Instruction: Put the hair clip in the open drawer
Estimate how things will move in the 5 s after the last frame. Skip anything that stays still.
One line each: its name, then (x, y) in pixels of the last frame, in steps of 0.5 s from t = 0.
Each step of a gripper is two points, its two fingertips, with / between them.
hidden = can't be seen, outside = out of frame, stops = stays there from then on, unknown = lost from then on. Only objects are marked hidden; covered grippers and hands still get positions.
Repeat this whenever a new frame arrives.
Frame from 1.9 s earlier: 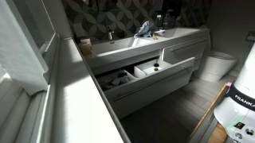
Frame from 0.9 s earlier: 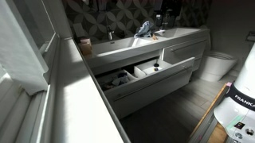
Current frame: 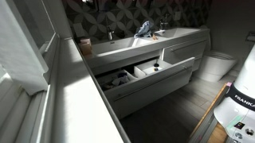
gripper: (147, 8)/(134, 7) (140, 4)/(127, 2) (140, 4)/(127, 2) (140, 10)/(127, 7) (154, 19)/(142, 18) (160, 24)/(150, 25) (162, 26)/(152, 28) (162, 26)/(152, 29) (161, 26)/(151, 29) (159, 29)/(150, 32) (158, 32)/(153, 34)

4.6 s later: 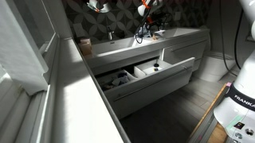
beige hair clip: (155, 37) (155, 37) (155, 37) (155, 37) (156, 37) (156, 36) (155, 36) (154, 37) (152, 42) (148, 52) (146, 58)
gripper: (159, 30)/(151, 33) (158, 32)/(153, 34) (157, 33)/(153, 35) (155, 34)/(153, 35) (154, 35)/(154, 35) (158, 33)/(157, 33) (151, 34)/(151, 34) (151, 34)/(151, 34) (150, 39)/(149, 39) (145, 50)/(145, 50) (145, 57)/(144, 58)

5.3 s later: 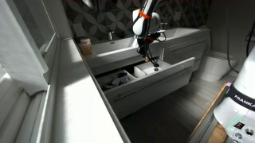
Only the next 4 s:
beige hair clip: (147, 59) (146, 63) (144, 66) (143, 68) (143, 70) stops
gripper: (144, 57)/(144, 57) (143, 61)/(143, 62) (142, 65)/(141, 65) (141, 66)/(140, 67) (139, 68)/(139, 68) (141, 65)/(138, 68) (144, 64)/(140, 70) (149, 57)/(144, 63) (158, 42)/(150, 45)

